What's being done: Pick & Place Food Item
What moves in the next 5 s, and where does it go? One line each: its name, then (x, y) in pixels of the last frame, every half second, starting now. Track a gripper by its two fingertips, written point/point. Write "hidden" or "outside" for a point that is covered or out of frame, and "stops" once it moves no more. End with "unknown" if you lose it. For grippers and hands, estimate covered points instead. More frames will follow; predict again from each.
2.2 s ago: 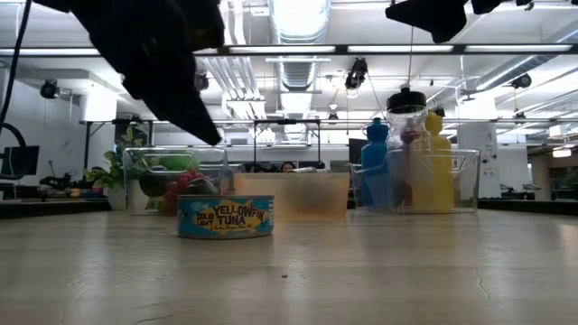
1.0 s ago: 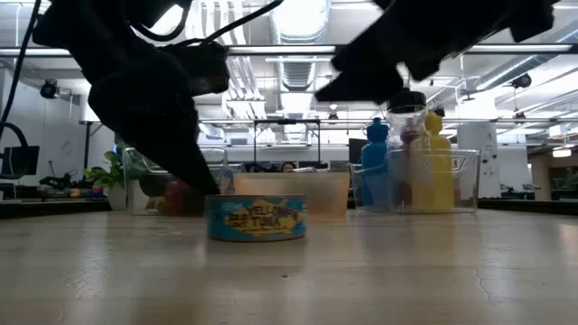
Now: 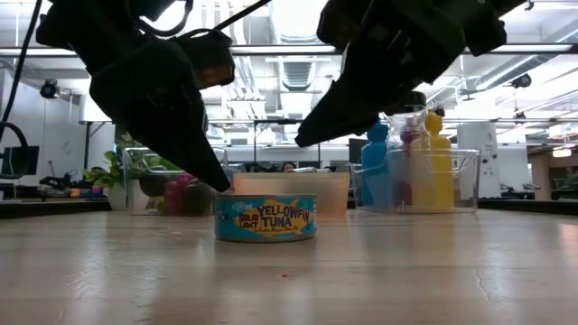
teal tuna can: (266, 218) (266, 218) (267, 218) (271, 215) (274, 210) (277, 201) (279, 192) (277, 187) (276, 187) (281, 187) (281, 187)
robot's left gripper: (222, 185)/(222, 185) (222, 185)/(222, 185) (222, 185)/(222, 185) (223, 180)/(223, 180) (214, 158)/(214, 158) (200, 146)/(200, 145) stops
robot's right gripper: (301, 135)/(299, 143) (303, 168)/(303, 169) (301, 192)/(301, 192) (304, 196)/(304, 196) (306, 199)/(306, 199) (314, 209)/(314, 209) (313, 207)/(313, 207) (332, 170)/(332, 170) (331, 128)/(331, 128) (328, 122)/(328, 122) (329, 115)/(329, 119)

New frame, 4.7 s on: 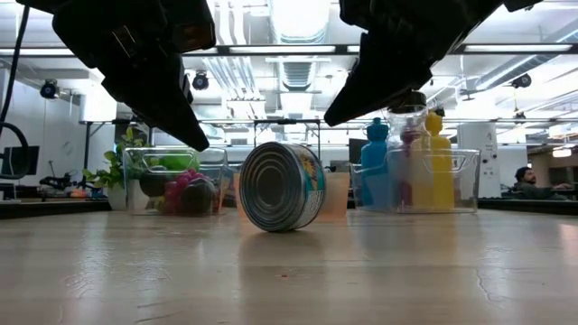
teal tuna can: (283, 187) (279, 187) (279, 187) (279, 187) (279, 187) (277, 187) (275, 187) (275, 176) (280, 153) (290, 114) (294, 116)
robot's right gripper: (328, 121)/(328, 122) (324, 109)/(324, 117) (303, 104)/(308, 116) (279, 112)/(292, 120) (279, 128)/(297, 135) (278, 157)/(298, 158) (281, 183)/(295, 181) (284, 186)/(291, 185) (290, 155)/(297, 156) (296, 110)/(306, 112) (298, 117)/(309, 118)

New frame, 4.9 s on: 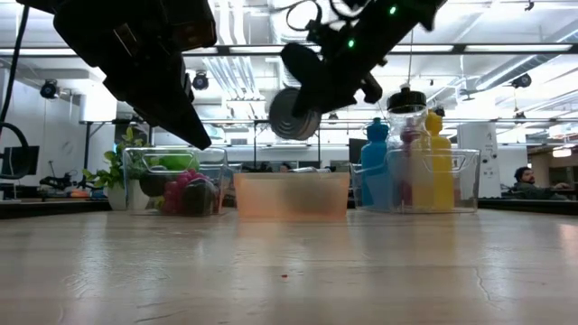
teal tuna can: (294, 114) (294, 124) (290, 146) (290, 173) (293, 183) (300, 190) (305, 190) stops
robot's right gripper: (295, 112)/(306, 114) (293, 122)/(305, 125) (281, 153)/(293, 156) (284, 167)/(296, 169) (284, 174)/(296, 176) (281, 173)/(298, 177) (279, 173)/(300, 176) (278, 152)/(299, 157) (282, 119)/(302, 126) (287, 52)/(300, 63) (371, 16)/(371, 22)

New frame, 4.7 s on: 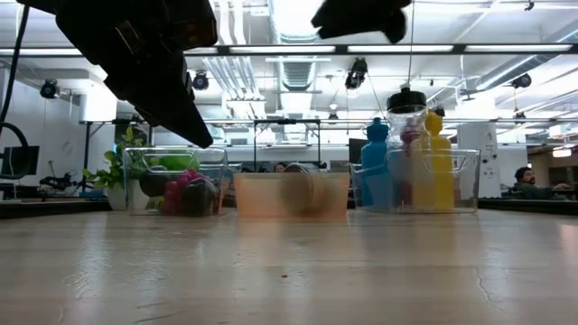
robot's left gripper: (205, 142)/(205, 141) (206, 141)/(205, 141) (207, 140)/(207, 140) (209, 138)/(209, 137) (221, 116)/(221, 115) (225, 101)/(224, 100) stops
robot's right gripper: (310, 28)/(316, 37) (421, 14)/(420, 20) outside outside outside outside outside outside outside outside outside

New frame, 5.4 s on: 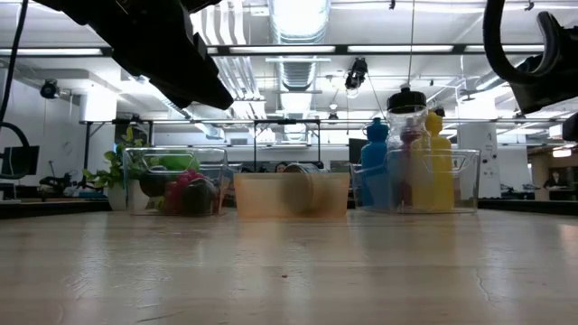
red toy tomato: hidden hidden (377, 114) (326, 144) (273, 174) (266, 184) (264, 201) stops
robot's left gripper: (224, 102)/(224, 101) (225, 101)/(224, 101) (199, 41)/(198, 40) outside outside outside outside outside outside outside (170, 1)/outside
robot's right gripper: outside outside (414, 110)/(410, 136) (309, 157)/(310, 172) (255, 185)/(259, 198) (253, 182)/(258, 197) (251, 178)/(259, 198) (265, 156)/(270, 181) outside/(296, 61) outside outside

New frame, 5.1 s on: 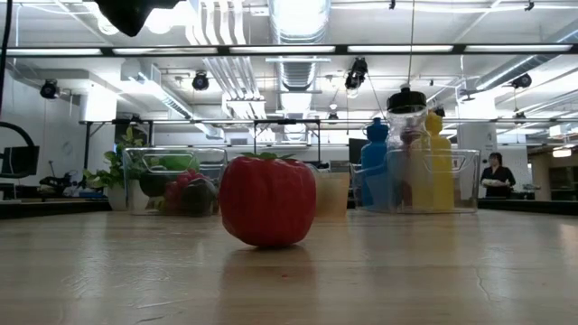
robot's left gripper: (173, 2)/outside outside outside outside (253, 18)/outside (252, 20)/outside (247, 64)/(231, 30) (270, 129)/(274, 107) (271, 177)/(287, 173) (267, 183)/(282, 183) (264, 189)/(275, 194)

